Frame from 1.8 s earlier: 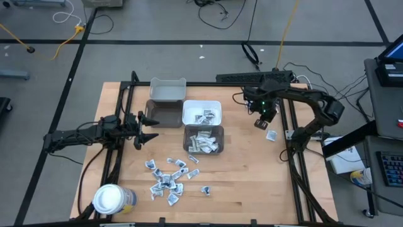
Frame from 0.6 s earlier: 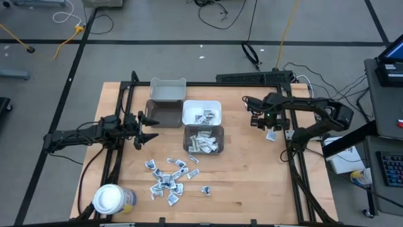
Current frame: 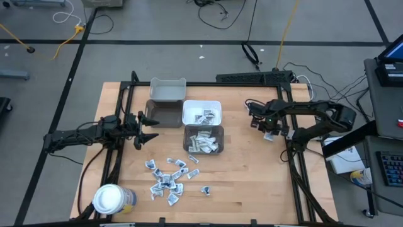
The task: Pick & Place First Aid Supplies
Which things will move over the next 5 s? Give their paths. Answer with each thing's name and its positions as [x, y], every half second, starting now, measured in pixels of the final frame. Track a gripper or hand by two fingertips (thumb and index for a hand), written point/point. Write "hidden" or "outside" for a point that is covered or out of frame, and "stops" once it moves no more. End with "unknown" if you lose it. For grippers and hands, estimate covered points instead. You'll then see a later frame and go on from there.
white first aid packet: [269, 136] [268, 128] [264, 119] hidden hidden hidden hidden hidden [207, 115] stops
robot's right gripper: [265, 131]/[271, 133] [265, 126]/[265, 126] [258, 113]/[258, 113] [256, 113]/[256, 113] [227, 109]/[227, 109] [208, 109]/[208, 109] [205, 115]/[205, 114] [204, 118]/[205, 110] [205, 105]/[210, 99] [211, 92]/[217, 89] [232, 89]/[239, 87]

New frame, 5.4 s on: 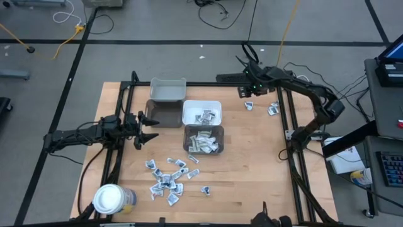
robot's right gripper: [246, 92]/[254, 91] [242, 102]/[249, 99] [243, 106]/[247, 104] [247, 105]/[248, 105] [255, 100]/[255, 100] [246, 99]/[246, 99] [222, 107]/[222, 107] [209, 107]/[209, 107] [209, 117]/[209, 117] [209, 120]/[209, 113] [208, 107]/[212, 99]

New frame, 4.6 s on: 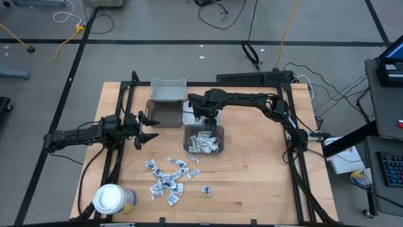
robot's right gripper: [209, 119]/[209, 111] [208, 105]/[213, 97] [222, 100]/[230, 94] [257, 100]/[266, 96] [270, 104]/[279, 103] [265, 109]/[274, 109] [269, 110]/[269, 110] [268, 111]/[268, 111] [264, 104]/[264, 104] [258, 97]/[258, 97] [227, 101]/[227, 101]

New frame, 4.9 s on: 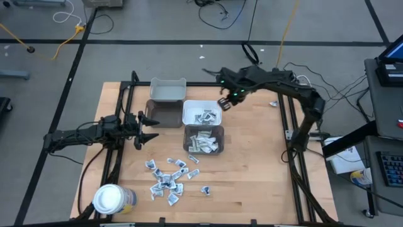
robot's right gripper: [233, 100]/[233, 100] [209, 104]/[209, 104] [204, 112]/[204, 112] [200, 112]/[201, 111] [199, 114]/[203, 107] [216, 103]/[220, 98] [242, 97]/[247, 93] [268, 92]/[275, 90] [266, 93]/[274, 92] [270, 100]/[276, 98] [273, 100]/[276, 99]

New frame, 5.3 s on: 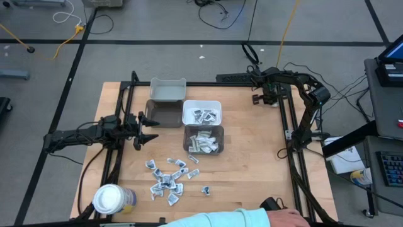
white first aid packet: [275, 103] [275, 103] hidden hidden hidden hidden hidden hidden hidden hidden [204, 115]
human hand: [298, 226]/[309, 224] [297, 226]/[309, 224] [294, 226]/[305, 225] [290, 226]/[300, 226] [285, 226]/[293, 226] outside outside outside outside outside outside
robot's right gripper: [273, 102]/[273, 102] [270, 102]/[275, 101] [273, 102]/[277, 101] [275, 105]/[275, 105] [274, 96]/[274, 96] [276, 91]/[276, 91] [241, 101]/[241, 101] [212, 106]/[212, 106] [206, 112]/[206, 112] [202, 118]/[203, 112] [187, 105]/[191, 93]

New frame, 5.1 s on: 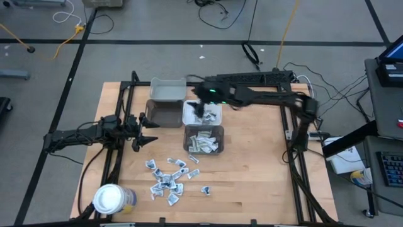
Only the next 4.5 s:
robot's right gripper: [187, 100]/[191, 89] [229, 105]/[234, 93] [250, 107]/[257, 95] [258, 105]/[265, 96] [258, 109]/[264, 102] stops

